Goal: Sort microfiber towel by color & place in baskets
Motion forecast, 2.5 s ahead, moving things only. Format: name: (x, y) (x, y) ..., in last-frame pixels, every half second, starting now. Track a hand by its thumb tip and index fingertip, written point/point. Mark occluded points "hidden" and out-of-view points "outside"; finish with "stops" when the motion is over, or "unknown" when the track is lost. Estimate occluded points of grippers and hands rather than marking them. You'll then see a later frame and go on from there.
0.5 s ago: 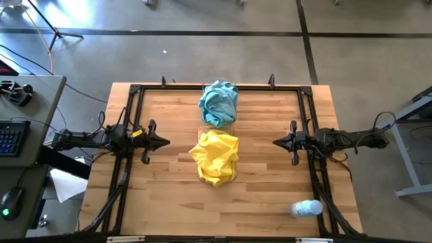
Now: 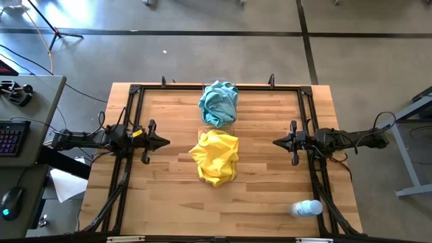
human hand: outside outside outside (0, 214)/(8, 207) (0, 201)/(9, 191) (0, 201)/(9, 192)

